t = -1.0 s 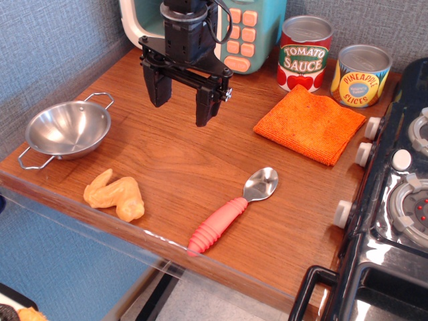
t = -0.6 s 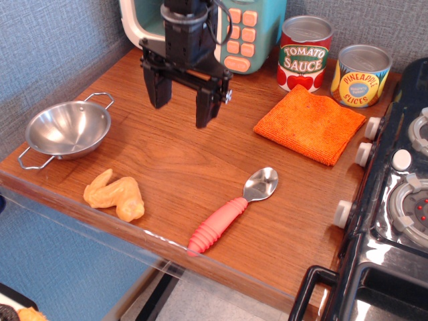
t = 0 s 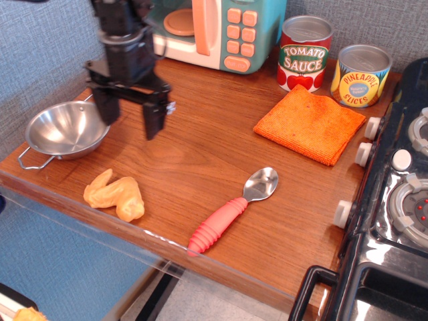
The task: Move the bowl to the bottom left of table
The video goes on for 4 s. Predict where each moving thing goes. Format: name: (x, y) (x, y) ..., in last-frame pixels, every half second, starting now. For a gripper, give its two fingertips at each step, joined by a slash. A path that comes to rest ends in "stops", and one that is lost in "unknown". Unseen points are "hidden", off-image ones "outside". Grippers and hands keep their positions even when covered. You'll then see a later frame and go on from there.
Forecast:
steel bowl with handles: (68, 130) (68, 130) (68, 130) (82, 118) (101, 97) (170, 80) (211, 103) (196, 106) (195, 106)
black robot gripper: (110, 123)/(151, 138) (93, 135)/(133, 151) (92, 143)/(124, 159) (105, 127)/(122, 136) (123, 97)/(132, 104) (192, 82)/(200, 88) (234, 114)/(242, 118) (219, 117)/(234, 126) (211, 89)/(251, 106)

